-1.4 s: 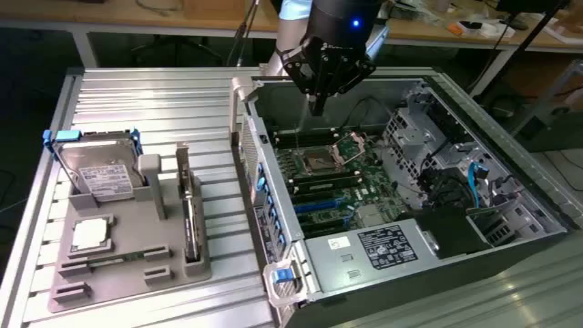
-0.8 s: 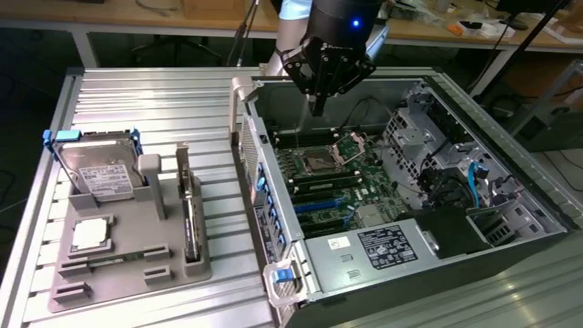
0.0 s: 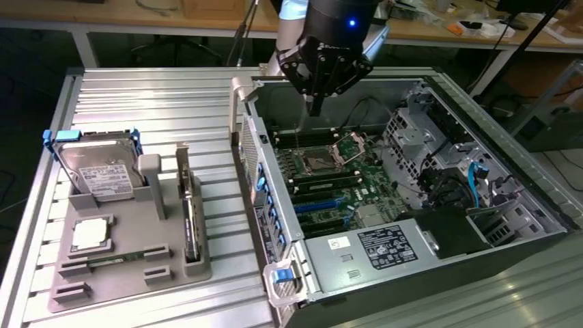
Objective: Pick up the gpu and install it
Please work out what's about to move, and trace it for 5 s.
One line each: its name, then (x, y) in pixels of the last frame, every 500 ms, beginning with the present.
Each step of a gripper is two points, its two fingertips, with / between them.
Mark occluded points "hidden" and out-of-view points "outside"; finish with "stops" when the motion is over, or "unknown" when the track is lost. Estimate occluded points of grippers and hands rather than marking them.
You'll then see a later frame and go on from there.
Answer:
gripper: (312, 111)/(312, 111) (311, 111)/(310, 111) (310, 111)/(309, 111) (309, 111)/(309, 111) (308, 111)/(308, 111) (307, 111)/(306, 111) (305, 112)/(304, 112) (302, 112)/(301, 112) (300, 112)/(299, 112) (298, 114)/(298, 114) (296, 116)/(296, 116)

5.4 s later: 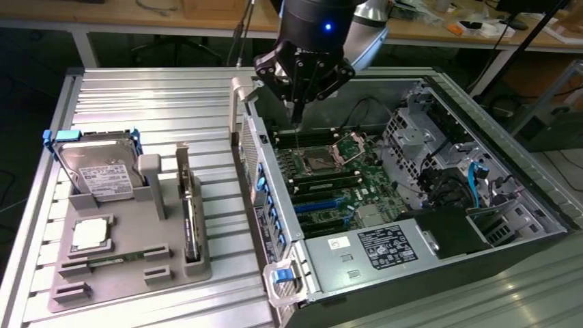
gripper: (294, 118)/(294, 118) (293, 119)/(292, 119) (290, 120)/(290, 120) (288, 121)/(287, 121) (285, 121)/(285, 121) (282, 122)/(282, 122) (280, 122)/(279, 122) (275, 124)/(275, 124) (273, 124)/(273, 125) stops

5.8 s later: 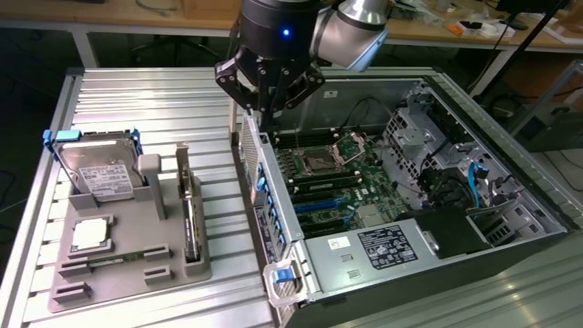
gripper: (265, 127)/(264, 127) (263, 127)/(262, 127) (261, 128)/(261, 128) (259, 128)/(259, 128) (258, 129)/(257, 129) (256, 129)/(255, 129) (253, 130)/(253, 130) (251, 130)/(250, 130) (249, 131)/(248, 131) (246, 132)/(245, 132) (243, 133)/(243, 133)

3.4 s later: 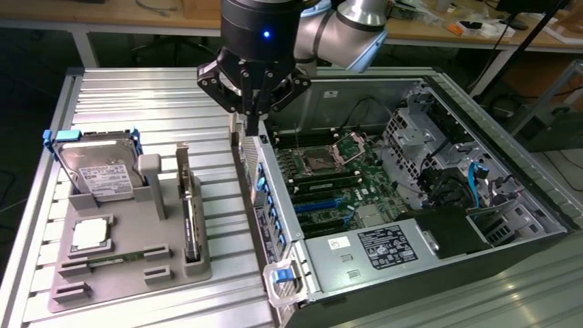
gripper: (251, 130)/(251, 130) (249, 131)/(249, 131) (246, 131)/(246, 131) (244, 133)/(243, 133) (241, 134)/(241, 134) (239, 135)/(238, 135) (235, 135)/(235, 135) (232, 137)/(231, 137) (228, 138)/(227, 138) (223, 139)/(223, 139) (220, 140)/(220, 140)

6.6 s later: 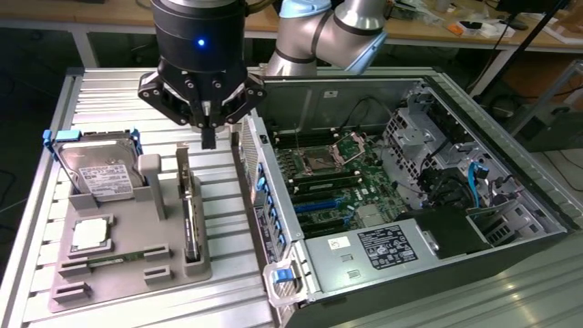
gripper: (208, 143)/(208, 143) (205, 144)/(204, 144) (201, 145)/(201, 145) (197, 146)/(196, 146) (193, 147)/(193, 147) (189, 148)/(189, 148) (186, 149)/(185, 149) stops

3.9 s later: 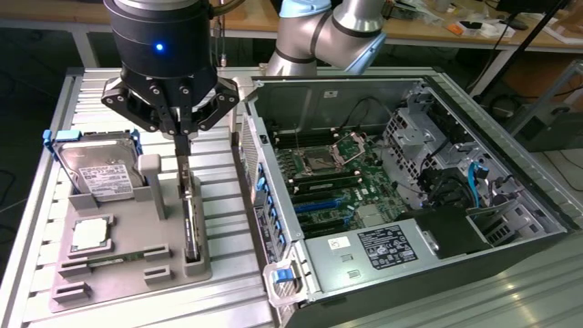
gripper: (184, 149)/(183, 149) (184, 149)/(183, 149) (184, 149)/(183, 149) (184, 149)/(183, 150) (194, 149)/(173, 150) (202, 148)/(165, 149) stops

